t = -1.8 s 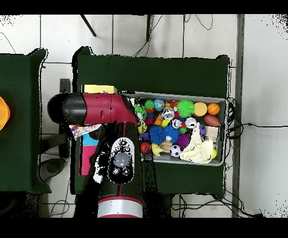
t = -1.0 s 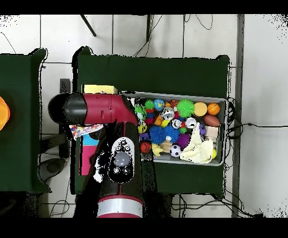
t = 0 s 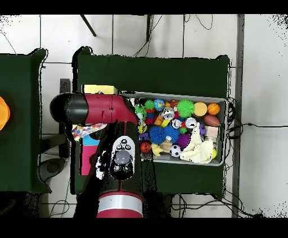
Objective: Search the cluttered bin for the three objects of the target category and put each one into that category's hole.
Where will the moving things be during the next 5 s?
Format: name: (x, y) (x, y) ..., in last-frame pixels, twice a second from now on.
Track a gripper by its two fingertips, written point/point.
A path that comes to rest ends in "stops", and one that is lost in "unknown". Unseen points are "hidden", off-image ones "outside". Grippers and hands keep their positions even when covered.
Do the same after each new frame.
polka-dot cloth: (89, 123) (93, 119) (96, 116) (95, 115) (95, 115) (95, 115) (94, 115) (94, 115) (94, 115) (94, 117) (92, 124)
gripper: (96, 104)/(96, 104) (100, 98)/(100, 98) (103, 93)/(103, 93) (103, 92)/(103, 92) (104, 92)/(104, 92) (103, 92)/(104, 92) (103, 92)/(104, 92) (103, 92)/(104, 92) (103, 93)/(104, 92) (102, 94)/(103, 94) (97, 101)/(101, 100)

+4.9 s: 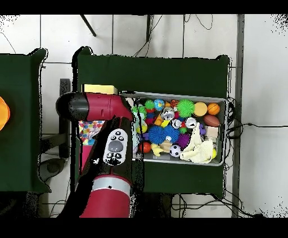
gripper: (98, 99)/(101, 99) (93, 103)/(98, 102) (81, 98)/(91, 97) (81, 100)/(91, 99) (88, 108)/(99, 107) (94, 109)/(105, 109) (95, 110)/(106, 109) (94, 110)/(105, 110) (93, 111)/(103, 111) (92, 112)/(102, 111) (97, 105)/(102, 104)

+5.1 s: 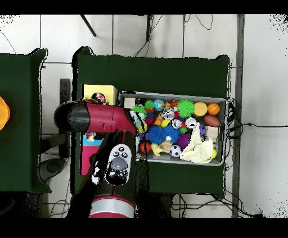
gripper: (97, 104)/(102, 104) (101, 104)/(101, 104) (102, 103)/(102, 103) (100, 91)/(100, 91) (101, 92)/(101, 92) (101, 92)/(101, 92) (101, 92)/(101, 92) (101, 92)/(101, 92) (101, 93)/(101, 93) (100, 99)/(103, 99) (99, 99)/(105, 99)

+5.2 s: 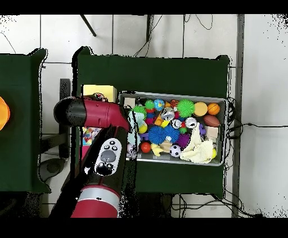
gripper: (97, 100)/(104, 99) (86, 105)/(95, 104) (71, 107)/(82, 106) (72, 108)/(83, 107) (83, 116)/(94, 116) (90, 125)/(100, 125) (84, 130)/(95, 130) (80, 132)/(92, 132) (90, 126)/(101, 126) (93, 133)/(103, 132) (91, 138)/(101, 137)

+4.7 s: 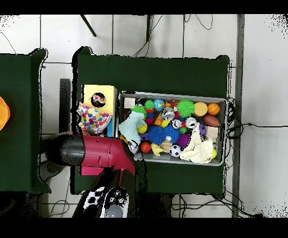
polka-dot cloth: (94, 120) (91, 121) (88, 122) (88, 118) (93, 110) (93, 109) (93, 108) (93, 104) (93, 101) (96, 100) (96, 101)
gripper: (92, 136)/(102, 136) (90, 139)/(100, 138) (90, 137)/(99, 137) (90, 133)/(99, 132) (94, 124)/(103, 123) (94, 124)/(103, 123) (93, 124)/(102, 123) (87, 116)/(96, 115) (84, 108)/(94, 107) (92, 101)/(102, 100) (101, 99)/(110, 99)

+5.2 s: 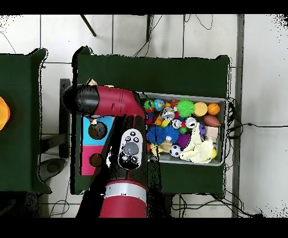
gripper: (99, 99)/(108, 99) (94, 101)/(103, 100) (92, 102)/(101, 101) (92, 102)/(101, 101) (92, 102)/(101, 101) (92, 102)/(101, 101) (92, 102)/(101, 101) (97, 101)/(97, 101) (97, 101)/(97, 101) (100, 96)/(100, 96) (101, 92)/(101, 92)

